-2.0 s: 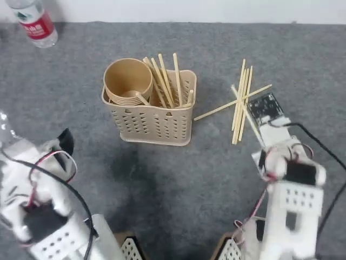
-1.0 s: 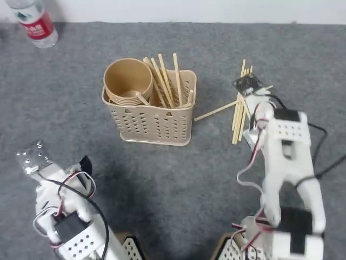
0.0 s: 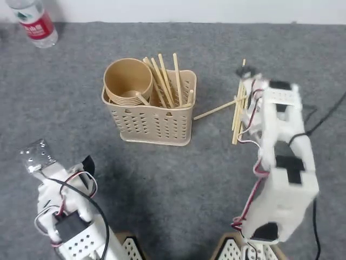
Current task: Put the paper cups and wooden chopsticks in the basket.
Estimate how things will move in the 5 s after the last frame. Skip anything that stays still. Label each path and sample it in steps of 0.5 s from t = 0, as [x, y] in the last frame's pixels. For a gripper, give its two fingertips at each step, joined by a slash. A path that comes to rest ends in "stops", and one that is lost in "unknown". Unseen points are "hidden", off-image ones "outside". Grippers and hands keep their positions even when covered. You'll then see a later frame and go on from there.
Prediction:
wooden chopstick: [256, 125] [214, 91] [174, 62] [157, 55] [171, 79] [181, 101] stops
wooden chopstick: [238, 95] hidden hidden [238, 95] [238, 95] [238, 95] [238, 95] [238, 96] [244, 101] [252, 107] [252, 109]
wooden chopstick: [239, 107] hidden hidden [239, 107] [239, 107] [239, 107] [239, 107] [239, 107] [245, 110] [254, 113] [254, 116]
wooden chopstick: [245, 103] hidden hidden [245, 103] [245, 103] [245, 103] [245, 103] hidden hidden [250, 123] [251, 126]
right gripper: [253, 125]/[258, 123] [210, 92]/[217, 89] [167, 57]/[175, 53] [150, 46]/[157, 43] [170, 68]/[184, 61] [240, 49]/[269, 47] [239, 87]/[261, 86] [231, 94]/[252, 92] [237, 102]/[254, 99] [246, 110]/[259, 107] [249, 112]/[259, 109]

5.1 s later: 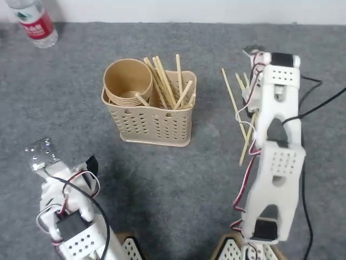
wooden chopstick: [181, 101] [181, 101] [181, 101] [181, 101] [181, 101] [181, 101] hidden hidden hidden hidden [182, 93]
wooden chopstick: [251, 109] [242, 114] [241, 114] [242, 113] [246, 112] [251, 111] [226, 95] [193, 75] [166, 61] [161, 69] [155, 77]
wooden chopstick: [254, 116] [237, 123] [237, 124] [237, 125] [237, 125] [236, 126] hidden hidden hidden hidden [236, 126]
wooden chopstick: [251, 127] [240, 127] [246, 124] [249, 124] [245, 128] [242, 133] stops
right gripper: [249, 113]/[259, 109] [234, 123]/[248, 119] [234, 126]/[247, 122] [237, 125]/[248, 122] [244, 122]/[252, 119] [251, 119]/[256, 116] [224, 99]/[230, 96] [189, 74]/[195, 71] [161, 57]/[168, 54] [158, 72]/[168, 67] [156, 87]/[169, 80]

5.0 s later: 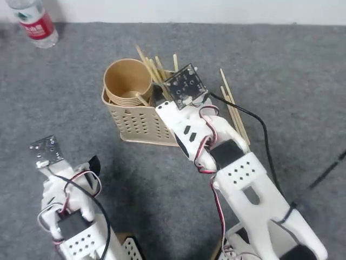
wooden chopstick: [155, 77] [159, 87] stops
left gripper: [75, 169]/[96, 155] [75, 169]/[96, 155] [75, 169]/[96, 155] [76, 169]/[98, 156] [81, 169]/[104, 157] stops
right gripper: [156, 87]/[169, 80] [171, 87]/[195, 67] [188, 83]/[213, 67] [189, 81]/[214, 64] [199, 75]/[227, 56] [231, 74]/[263, 57] [231, 74]/[263, 57] [231, 77]/[263, 60] [230, 79]/[263, 62] stops

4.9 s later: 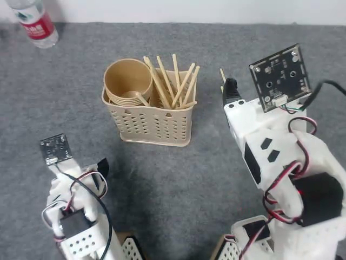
wooden chopstick: [235, 107] [235, 107] [235, 107] [235, 107] [235, 107] [235, 107] [236, 106] [237, 105] [235, 104] [234, 103] [248, 69]
wooden chopstick: hidden hidden hidden [242, 134] [242, 134] [242, 134] [242, 133] [243, 132] [243, 129] [242, 126] [258, 97]
right gripper: [230, 79]/[263, 62] [233, 83]/[265, 66] [235, 87]/[268, 70] [238, 92]/[270, 76] [243, 101]/[268, 93] [242, 114]/[261, 110] [237, 126]/[250, 121] [236, 125]/[247, 121] [236, 123]/[245, 120] [237, 122]/[244, 119] [250, 86]/[256, 83]

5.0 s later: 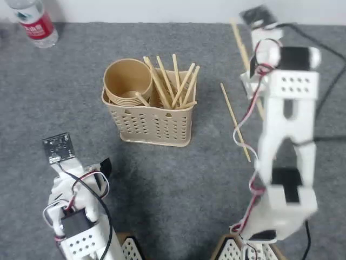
wooden chopstick: [248, 69] [203, 83] [161, 55] [155, 49] [171, 57] [175, 78] [177, 86] stops
wooden chopstick: [236, 122] hidden hidden hidden [236, 122] hidden [236, 122] [236, 122] [243, 110] [232, 101] [220, 93]
wooden chopstick: [258, 97] [210, 100] [172, 76] [164, 73] [177, 86] [177, 90] stops
right gripper: [250, 86]/[256, 83] [201, 95]/[210, 90] [155, 57]/[164, 50] [150, 58]/[159, 53] [173, 87]/[182, 83] [210, 81]/[231, 76] [230, 107]/[251, 101] [228, 116]/[244, 111] [239, 107]/[246, 105] [230, 103]/[236, 101] [217, 93]/[224, 90]

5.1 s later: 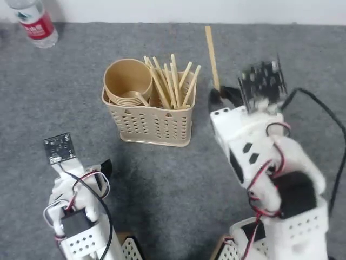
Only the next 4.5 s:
wooden chopstick: [178, 90] hidden [166, 87] stops
wooden chopstick: [218, 91] [178, 142] [162, 166] [162, 168] [162, 168] [161, 169] [162, 166] [153, 128] [155, 64] [176, 48]
right gripper: [214, 90]/[222, 87] [177, 61]/[183, 57] [171, 123]/[173, 112] [174, 172]/[173, 158] [170, 171]/[168, 161] [168, 171]/[168, 165] [170, 169]/[170, 164] [157, 132]/[160, 127] [148, 59]/[154, 54] [171, 45]/[178, 42]

